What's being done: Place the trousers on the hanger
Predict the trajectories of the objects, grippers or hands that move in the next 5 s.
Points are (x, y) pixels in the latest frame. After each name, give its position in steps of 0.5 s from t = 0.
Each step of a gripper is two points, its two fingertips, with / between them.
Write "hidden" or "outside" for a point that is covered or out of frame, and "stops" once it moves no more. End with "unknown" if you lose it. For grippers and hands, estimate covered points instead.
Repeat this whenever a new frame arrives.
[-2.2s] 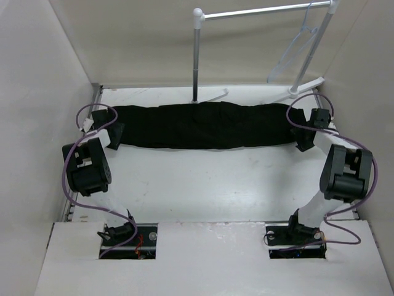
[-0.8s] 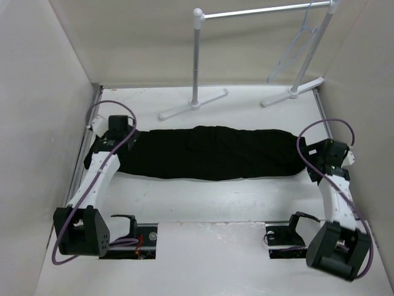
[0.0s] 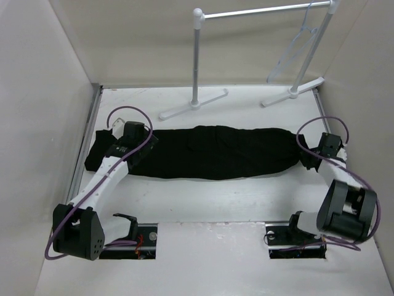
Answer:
black trousers: (198, 153) (237, 152) (243, 153) (224, 159) (224, 159) (191, 160) (182, 160) stops
robot's left gripper: (142, 153)/(154, 140) (156, 135)/(170, 122) (139, 135)/(152, 121) (129, 134)/(141, 119) (196, 132)/(210, 125) (143, 153)/(156, 143) (193, 119)/(201, 116) (208, 134)/(214, 131) (205, 124)/(217, 118) (195, 125)/(198, 124) (191, 139)/(197, 137)
robot's right gripper: (301, 155)/(301, 157) (345, 106)/(346, 108) (228, 103)/(231, 104) (184, 140)/(201, 141) (265, 147)/(267, 149) (236, 136)/(238, 138) (226, 141)/(226, 141) (224, 167)/(224, 167) (227, 160)/(233, 163) (286, 49)/(291, 54) (273, 57)/(276, 59)

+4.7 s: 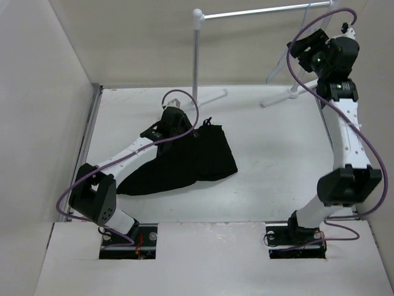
black trousers: (182, 160) (182, 160) (182, 160) (182, 160) (182, 160) (182, 160) (182, 160) (182, 160) (182, 160) (183, 160) (190, 159)
light blue wire hanger: (294, 48) (294, 49) (295, 42) (272, 72) (246, 121) (243, 128) (240, 142) (233, 149) (231, 151) (228, 150) (216, 146)
robot's left gripper: (193, 135)/(197, 133) (191, 140)/(197, 137) (192, 136)/(200, 133) (213, 88)/(223, 83) (236, 112)/(247, 110) (238, 117)/(243, 115) (232, 133)/(234, 132) (224, 142)/(226, 142) (221, 145)/(223, 144) (218, 146)/(219, 146) (204, 145)/(205, 145)
robot's right gripper: (289, 43)/(297, 52) (274, 57)/(275, 58) (277, 43)/(277, 43) (258, 84)/(258, 84) (237, 131)/(237, 131) (236, 136)/(236, 136) (237, 144)/(245, 144) (237, 144)/(239, 145) (227, 144)/(235, 149) (225, 145)/(225, 145) (235, 142)/(235, 142)

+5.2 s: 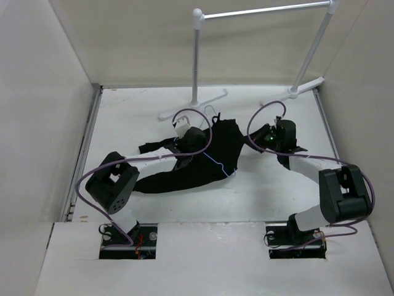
black trousers: (194, 158) (197, 158) (202, 157) (206, 157) (206, 156) (205, 155) (201, 151) (199, 146) (204, 141) (233, 112) (259, 82)
light blue wire hanger: (211, 144) (218, 157) (203, 155) (195, 157) (195, 157) (198, 150) (203, 137) (205, 130) (213, 123) (239, 86) (264, 50)
robot's left gripper: (200, 146)/(201, 146) (212, 157)/(213, 157) (193, 155)/(195, 155) (188, 157)/(189, 157) (190, 148)/(191, 148) (198, 140)/(200, 140) (204, 119)/(206, 119) (208, 116)/(210, 116) (197, 109)/(207, 108) (160, 100)/(184, 89) (160, 131)/(182, 122)
robot's right gripper: (241, 138)/(241, 138) (229, 128)/(229, 128) (252, 141)/(252, 141) (254, 146)/(254, 146) (255, 147)/(255, 147) (250, 141)/(257, 150) (233, 128)/(240, 130) (198, 141)/(202, 140) (201, 137)/(201, 137) (222, 94)/(222, 94) (247, 47)/(247, 47)

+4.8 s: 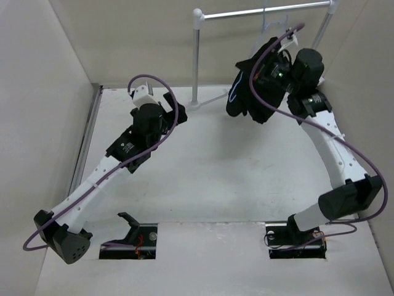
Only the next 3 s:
black trousers: (257, 86) (261, 78) (274, 76) (272, 79) stops
light blue wire hanger: (259, 54) (269, 46) (280, 41) (282, 43) (282, 46) stops
robot's left gripper: (160, 116)/(183, 106) (159, 133)/(181, 123) (161, 134)/(182, 124) (162, 134)/(182, 124) (158, 133)/(178, 122) (170, 129)/(191, 119) (187, 143)/(208, 139)
robot's right gripper: (236, 64)/(236, 64) (251, 47)/(251, 47) (264, 47)/(264, 47) (265, 52)/(266, 53) (266, 44)/(276, 55) (283, 81)/(295, 93) (283, 149)/(296, 164)

